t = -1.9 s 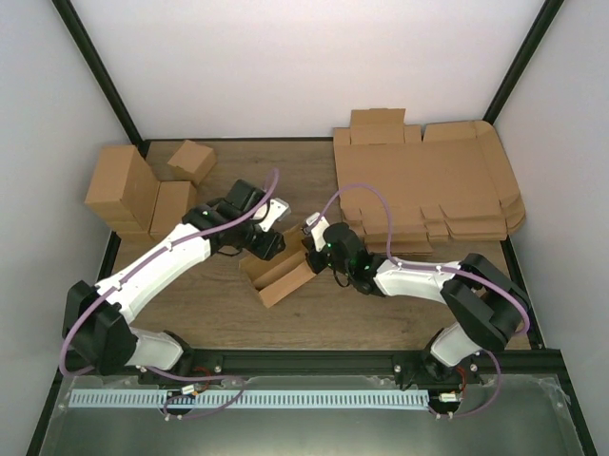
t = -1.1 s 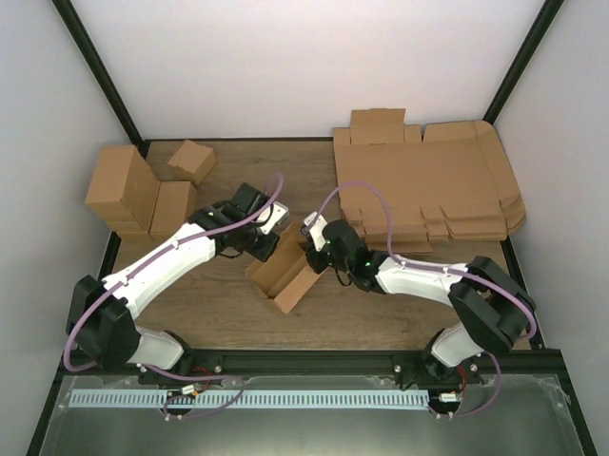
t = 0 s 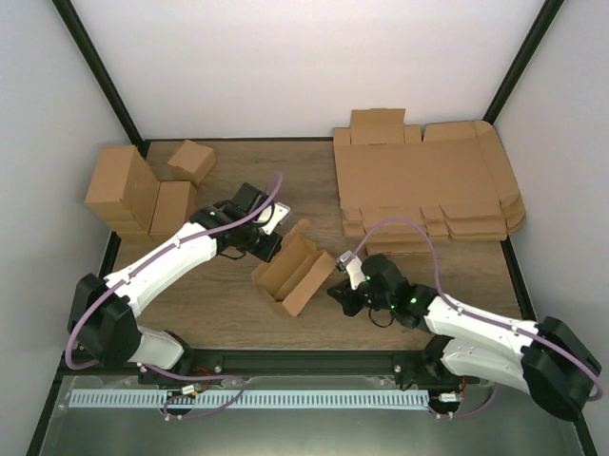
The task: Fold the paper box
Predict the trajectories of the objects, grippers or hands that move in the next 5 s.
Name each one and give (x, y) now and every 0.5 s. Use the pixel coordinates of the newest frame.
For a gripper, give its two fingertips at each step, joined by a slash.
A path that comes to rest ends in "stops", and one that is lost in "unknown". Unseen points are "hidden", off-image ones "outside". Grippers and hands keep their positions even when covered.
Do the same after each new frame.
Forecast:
robot's left gripper: (278, 248)/(278, 248) (286, 255)/(286, 255) (287, 254)/(292, 256) (262, 246)/(291, 252) (245, 261)/(271, 259) (245, 276)/(268, 269) (254, 281)/(272, 272) (263, 282)/(274, 275) (269, 283)/(278, 276) (274, 285)/(284, 278) (268, 276)/(287, 269)
robot's right gripper: (328, 291)/(329, 291) (315, 286)/(315, 286) (313, 286)/(313, 286) (314, 284)/(314, 284) (313, 291)/(320, 284) (306, 288)/(326, 283) (301, 287)/(320, 288) (293, 293)/(309, 293) (290, 296)/(305, 296) (289, 299)/(304, 298) (292, 290)/(309, 289)

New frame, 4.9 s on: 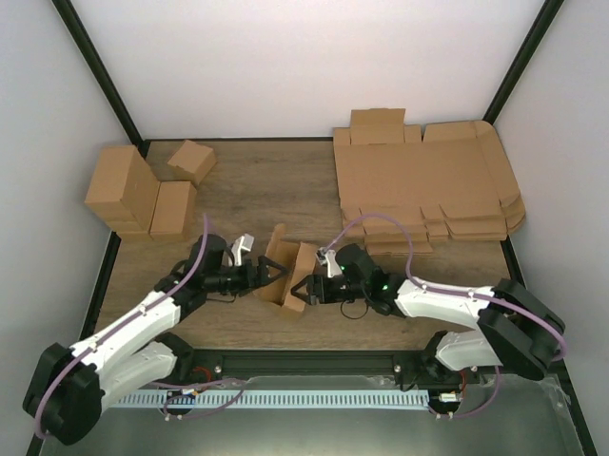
brown paper box: (289, 274) (284, 277) (298, 285) (316, 291) (323, 295) (327, 295) (311, 283) (304, 277) stops
robot's left gripper: (268, 280)/(287, 271) (264, 292)/(282, 287) (280, 295)/(297, 289) (294, 286)/(312, 282) (313, 294)/(332, 295) (313, 292)/(334, 292) (305, 283)/(328, 285) (272, 258)/(296, 256) (273, 287)/(285, 282) (279, 283)/(291, 276) (281, 286)/(292, 279)
robot's right gripper: (291, 292)/(308, 291) (303, 295)/(320, 292) (307, 309)/(321, 305) (310, 316)/(323, 310) (317, 323)/(333, 317) (331, 318)/(341, 313) (322, 313)/(332, 311) (312, 298)/(321, 296) (307, 314)/(307, 314) (298, 316)/(299, 316) (304, 310)/(304, 310)

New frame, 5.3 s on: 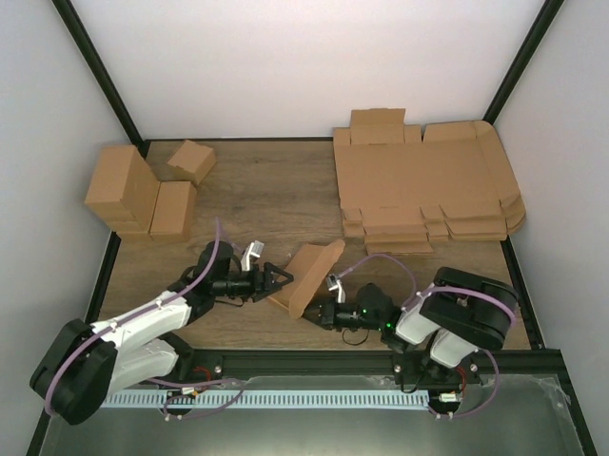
robot's left gripper: (282, 286)/(293, 278) (283, 286)/(294, 279) (282, 287)/(294, 281) (280, 287)/(293, 282) (279, 267)/(298, 266) (274, 281)/(295, 283) (272, 279)/(295, 283) (269, 301)/(293, 305) (276, 308)/(285, 307) (274, 290)/(283, 288) (272, 253)/(288, 250)
robot's right gripper: (298, 311)/(298, 311) (291, 315)/(291, 315) (291, 307)/(292, 307) (305, 306)/(305, 306) (335, 284)/(345, 287) (328, 272)/(351, 273) (328, 257)/(352, 257) (310, 236)/(327, 230) (305, 248)/(314, 243) (330, 263)/(342, 260) (340, 280)/(354, 278)

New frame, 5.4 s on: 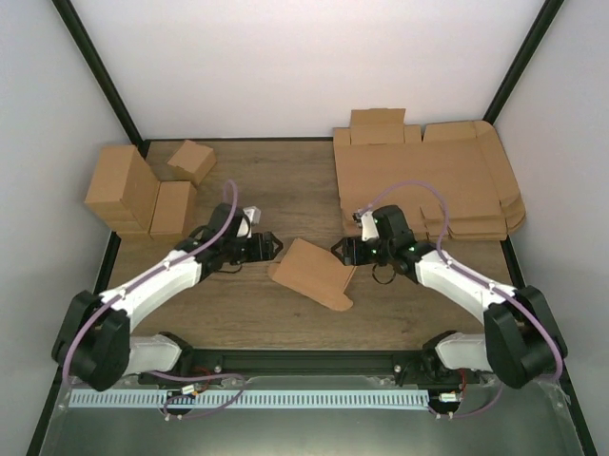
brown paper box: (314, 273) (314, 273) (314, 273) (314, 273) (329, 251) (331, 248) stops
robot's left gripper: (262, 249)/(282, 246) (286, 294)/(297, 293) (285, 296)/(295, 294) (286, 292)/(296, 290) (284, 274)/(294, 272) (292, 284)/(301, 282) (279, 240)/(293, 237) (295, 226)/(307, 226) (301, 225)/(309, 226) stops
robot's right gripper: (332, 250)/(350, 248) (317, 248)/(332, 243) (323, 250)/(331, 248) (325, 252)/(331, 251) (335, 247)/(339, 247) (335, 247)/(340, 247) (347, 219)/(357, 219) (357, 239)/(376, 239) (354, 276)/(370, 281) (354, 272)/(365, 277) (353, 267)/(362, 272)

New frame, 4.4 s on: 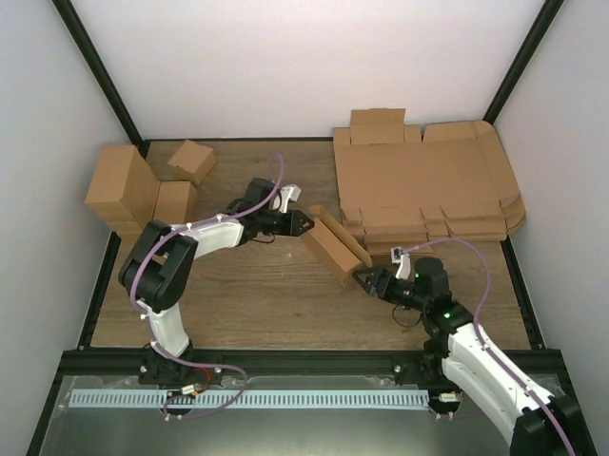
robot's left gripper: (306, 223)/(312, 224) (306, 223)/(312, 224) (306, 223)/(312, 224) (303, 224)/(310, 224) (284, 241)/(295, 240) (272, 233)/(286, 233) (283, 210)/(297, 215) (290, 220)/(299, 225) (297, 226)/(297, 227) (297, 235)/(297, 235) (301, 237)/(302, 237)
robot's right gripper: (353, 274)/(366, 279) (354, 269)/(363, 274) (353, 268)/(362, 273) (350, 267)/(360, 270) (341, 255)/(357, 255) (344, 257)/(365, 254) (349, 254)/(370, 253) (349, 256)/(371, 258) (349, 260)/(371, 263) (348, 266)/(369, 270) (345, 270)/(365, 276)

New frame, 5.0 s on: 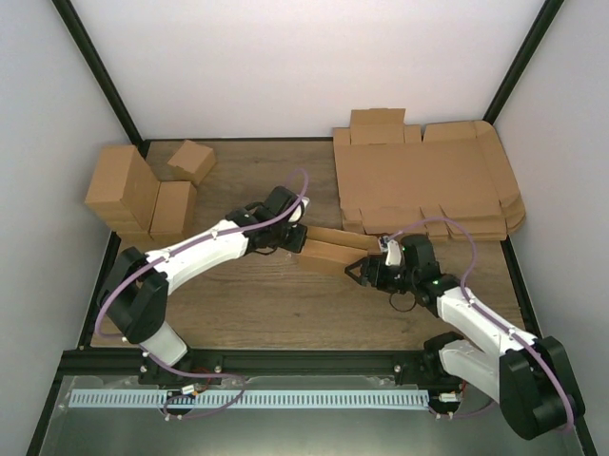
brown paper box: (334, 251) (332, 253) (334, 254) (335, 253) (335, 253) (335, 253) (335, 256) (334, 259) (332, 260) stops
robot's left gripper: (301, 237)/(302, 237) (295, 242)/(296, 242) (297, 245)/(302, 246) (288, 232)/(311, 237) (293, 223)/(306, 227) (298, 234)/(300, 234) (302, 237)/(302, 237) (302, 237)/(302, 237) (300, 239)/(300, 239) (297, 242)/(297, 242) (297, 247)/(297, 247)
robot's right gripper: (345, 270)/(365, 276) (345, 267)/(364, 273) (346, 267)/(366, 272) (350, 267)/(371, 272) (351, 264)/(374, 267) (351, 265)/(373, 268) (348, 263)/(370, 266) (350, 264)/(367, 267) stops

